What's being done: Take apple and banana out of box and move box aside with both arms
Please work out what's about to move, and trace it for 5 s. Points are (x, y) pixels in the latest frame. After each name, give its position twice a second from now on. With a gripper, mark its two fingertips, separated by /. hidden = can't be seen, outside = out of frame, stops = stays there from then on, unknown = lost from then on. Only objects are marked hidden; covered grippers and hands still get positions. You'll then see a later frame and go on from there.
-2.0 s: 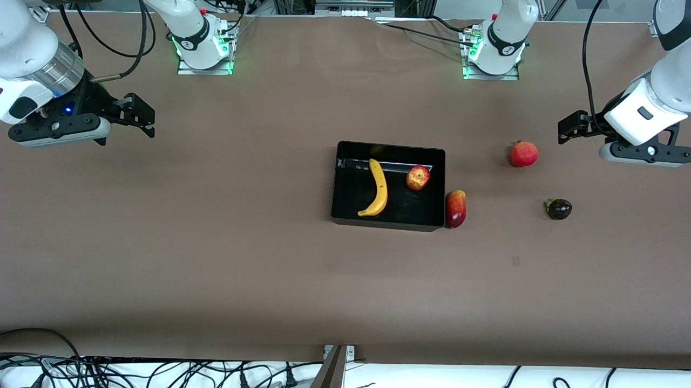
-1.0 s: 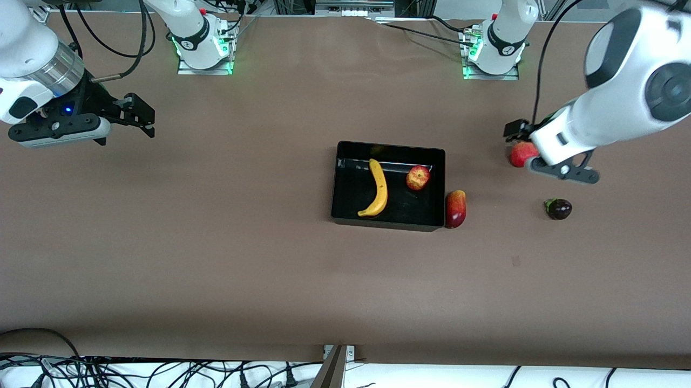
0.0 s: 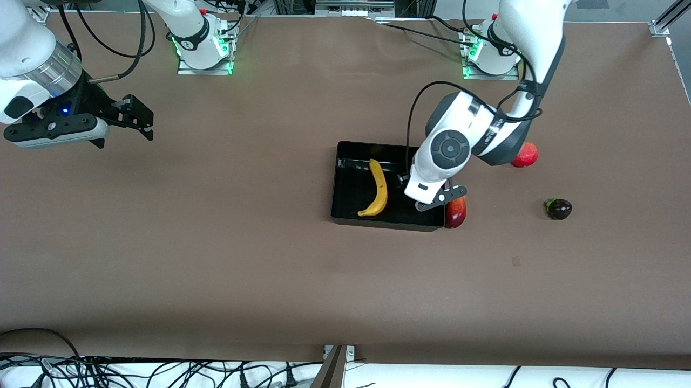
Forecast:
red-yellow apple: hidden hidden hidden hidden hidden hidden hidden (491, 175) (489, 170) (484, 168) (480, 166)
robot's left gripper: (404, 181)/(432, 171) (401, 181)/(425, 165) (405, 184)/(429, 169) (410, 183)/(435, 171) (412, 182)/(432, 173) (408, 185)/(428, 175) (444, 179)/(469, 173) (492, 180)/(516, 182) (476, 167)/(498, 170) (469, 166)/(499, 168) (427, 161)/(460, 165)

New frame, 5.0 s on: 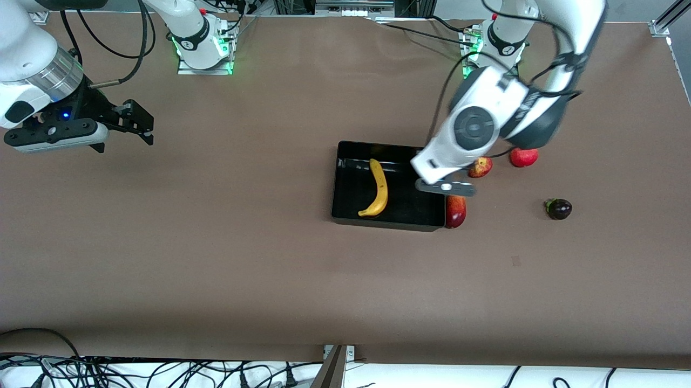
yellow banana: (377, 190) (377, 190) (376, 190) (375, 189) (390, 187) (432, 184) (500, 204) (517, 221) stops
robot's left gripper: (424, 162)/(457, 166) (368, 177)/(396, 181) (362, 186)/(387, 188) (374, 189)/(384, 190) (390, 188)/(401, 188) (433, 181)/(445, 180) (502, 202)/(514, 202) (518, 222)/(529, 223) (515, 226)/(538, 230) (540, 220)/(577, 225) (569, 201)/(610, 205)
robot's right gripper: (105, 149)/(150, 142) (104, 149)/(149, 142) (104, 150)/(149, 143) (104, 151)/(149, 144) (104, 151)/(148, 144) (102, 151)/(147, 145) (101, 153)/(146, 147) (120, 163)/(162, 156) (150, 153)/(190, 143) (220, 160)/(257, 155) (298, 168)/(330, 170)

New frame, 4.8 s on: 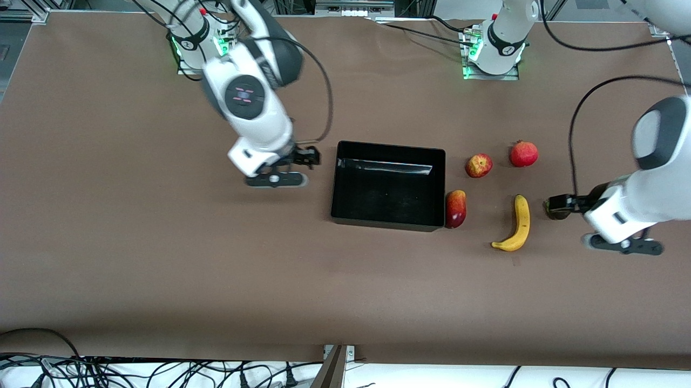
black box: (389, 185) (389, 185) (389, 186) (382, 193) (325, 182) (252, 174) (193, 169) (195, 172) stops
robot's left gripper: (552, 208)/(591, 211) (576, 173)/(621, 176) (574, 161)/(615, 160) (579, 154)/(620, 152) (577, 150)/(617, 148) (575, 149)/(616, 147) (575, 147)/(615, 146) (570, 145)/(610, 144) (565, 141)/(606, 141) (561, 139)/(603, 139) (557, 136)/(599, 137)
robot's right gripper: (274, 166)/(308, 165) (320, 173)/(349, 177) (331, 180)/(346, 182) (328, 186)/(330, 187) (261, 186)/(263, 186) (168, 190)/(170, 189) (139, 177)/(141, 177) (146, 178)/(148, 178) (144, 185)/(154, 184) (127, 197)/(159, 193) (120, 184)/(155, 179)

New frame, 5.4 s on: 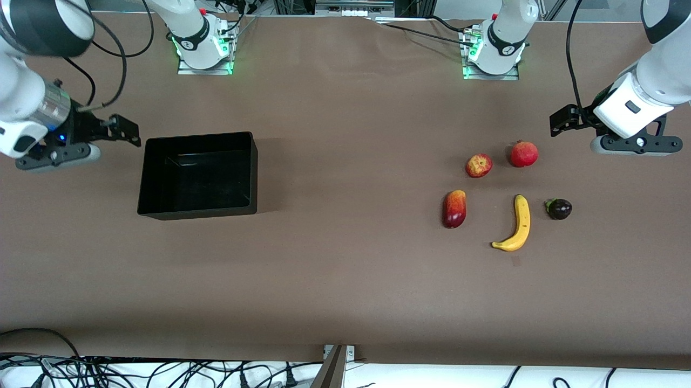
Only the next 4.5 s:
robot's right gripper: (100, 152)/(138, 144) (92, 138)/(132, 129) (83, 139)/(126, 129) (78, 143)/(121, 134) (76, 144)/(120, 135) (74, 149)/(118, 141) stops

